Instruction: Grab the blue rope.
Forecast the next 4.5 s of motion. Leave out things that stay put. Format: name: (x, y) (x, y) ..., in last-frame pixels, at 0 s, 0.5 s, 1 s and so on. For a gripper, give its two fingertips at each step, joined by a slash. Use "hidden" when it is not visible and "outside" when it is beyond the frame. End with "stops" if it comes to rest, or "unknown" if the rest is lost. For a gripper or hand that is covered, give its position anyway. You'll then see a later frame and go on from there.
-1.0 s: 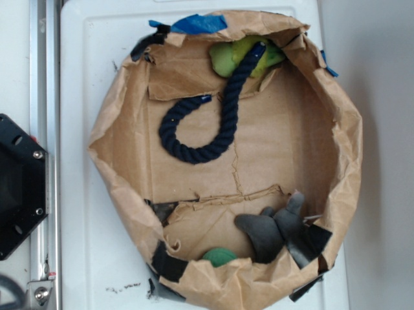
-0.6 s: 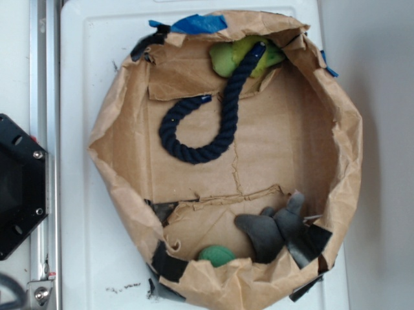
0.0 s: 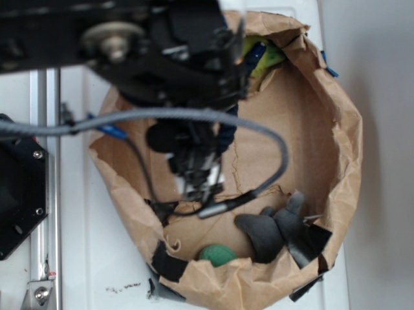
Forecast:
black robot gripper: (197, 181)/(184, 113) (215, 175)/(203, 108) (235, 167)/(223, 103) (250, 166)/(235, 103) (264, 164)/(246, 103) (249, 154)/(217, 98) (249, 140)/(211, 88) (251, 132)/(213, 84) (251, 130)/(216, 87) (242, 121)/(223, 97)

